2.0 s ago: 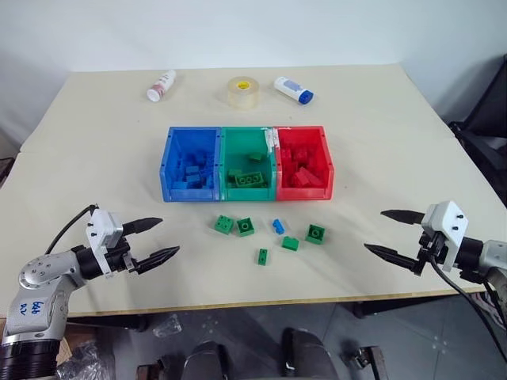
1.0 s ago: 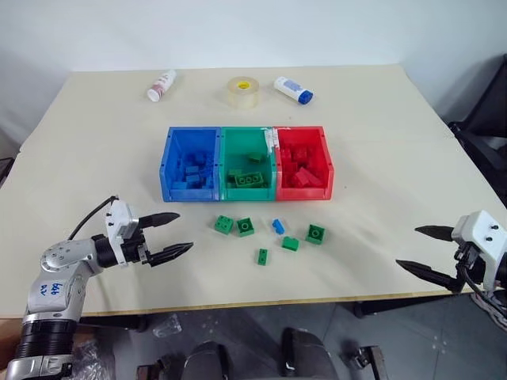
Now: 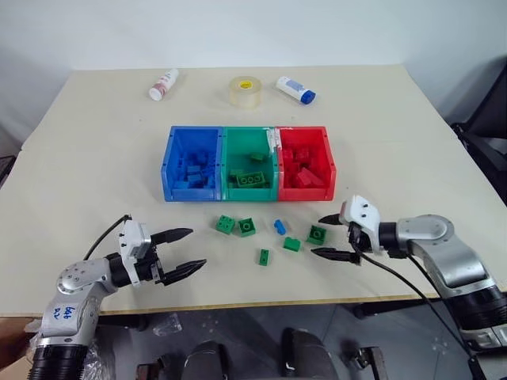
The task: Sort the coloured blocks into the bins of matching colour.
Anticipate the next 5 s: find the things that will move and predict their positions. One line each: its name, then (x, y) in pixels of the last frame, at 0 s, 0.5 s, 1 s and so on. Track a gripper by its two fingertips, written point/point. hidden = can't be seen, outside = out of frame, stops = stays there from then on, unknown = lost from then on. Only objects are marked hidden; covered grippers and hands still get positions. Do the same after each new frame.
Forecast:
green square block: (317, 235) (304, 197) (278, 164) (254, 161) stops
small green block: (292, 244) (290, 244) (289, 244) (290, 245) (292, 244) (291, 244) (292, 244) (269, 180) (233, 159) stops
left gripper: (193, 230)/(207, 260) (196, 225)/(210, 255) (199, 221)/(214, 250) (202, 220)/(217, 250) (198, 222)/(211, 255) (194, 224)/(203, 260) (193, 229)/(203, 268) (201, 224)/(210, 263) (206, 223)/(215, 263) (203, 222)/(211, 260) (202, 220)/(209, 257)
right gripper: (318, 221)/(311, 250) (306, 186)/(296, 207) (284, 156)/(271, 178) (269, 153)/(256, 185) (293, 193)/(282, 226) (301, 222)/(292, 255) (283, 237)/(280, 249) (269, 173)/(261, 187) (255, 141)/(239, 173) (318, 210)/(309, 245) (319, 214)/(311, 249)

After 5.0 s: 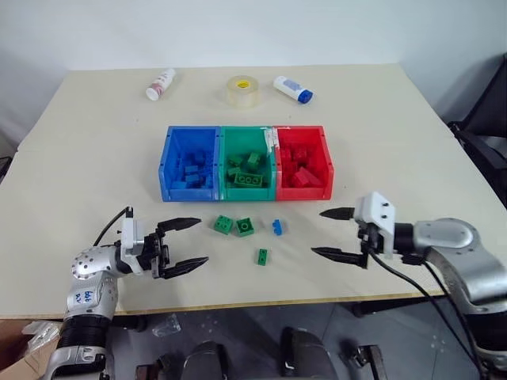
small blue block: (276, 227) (280, 227) (274, 223) (210, 166) (196, 172) (196, 174) (199, 174) stops
small green block: (262, 256) (265, 257) (262, 257) (259, 258) (257, 258) (258, 258) (259, 257) (264, 258) (264, 256) (249, 164) (242, 158)
left gripper: (202, 220)/(209, 257) (196, 226)/(206, 264) (196, 227)/(205, 265) (199, 223)/(209, 261) (200, 221)/(210, 259) (199, 222)/(208, 259) (195, 225)/(203, 262) (193, 232)/(202, 271) (192, 234)/(201, 273) (193, 227)/(204, 264) (174, 239)/(188, 275)
right gripper: (319, 214)/(311, 249) (279, 216)/(273, 241) (274, 215)/(269, 230) (217, 155)/(209, 172) (211, 146)/(199, 177) (245, 177)/(236, 214) (278, 214)/(274, 252) (265, 237)/(265, 272) (261, 246)/(261, 264) (253, 143)/(242, 169) (277, 175)/(271, 208)

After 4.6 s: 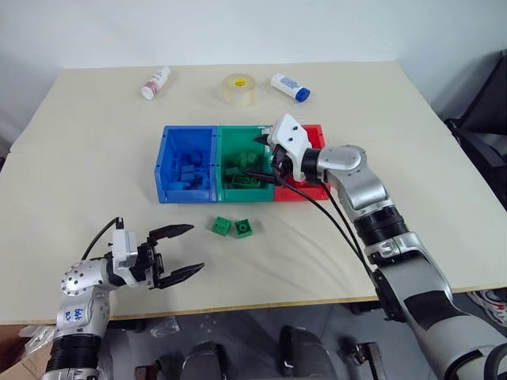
green square block: (251, 159) (251, 160) (252, 161) (257, 160) (261, 161) stops
small green block: (233, 160) (232, 160) (233, 161) (239, 160) (243, 161) stops
small blue block: (200, 173) (200, 173) (201, 173) (207, 172) (212, 172) (213, 172) hidden hidden (211, 171) stops
green square block: (221, 226) (221, 225) (221, 225) (227, 225) (232, 223) (244, 213) (257, 168) (258, 163) (261, 168) stops
green square block: (243, 228) (243, 228) (243, 227) (247, 227) (251, 227) (255, 233) stops
left gripper: (194, 226)/(204, 264) (169, 243)/(184, 278) (159, 250)/(179, 283) (208, 221)/(227, 251) (223, 209)/(240, 232) (238, 206)/(249, 220) (249, 154)/(268, 173) (214, 181)/(233, 210) (192, 217)/(204, 251) (229, 218)/(240, 252) (263, 222)/(271, 249)
right gripper: (253, 139)/(240, 171) (283, 184)/(279, 218) (307, 218)/(309, 254) (308, 215)/(305, 250) (312, 220)/(305, 255) (313, 217)/(304, 252) (316, 209)/(305, 243) (318, 210)/(310, 245) (319, 211)/(313, 246) (319, 210)/(313, 246) (323, 215)/(314, 250)

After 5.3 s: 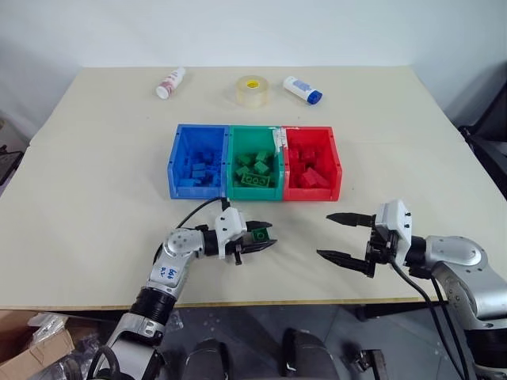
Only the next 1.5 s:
green square block: (260, 235) (257, 203) (254, 170) (253, 158)
left gripper: (273, 225)/(277, 241) (245, 211)/(254, 233) (217, 196)/(230, 225) (193, 194)/(209, 224)
right gripper: (326, 217)/(316, 251) (328, 214)/(318, 248) (330, 211)/(320, 245) (332, 208)/(322, 242)

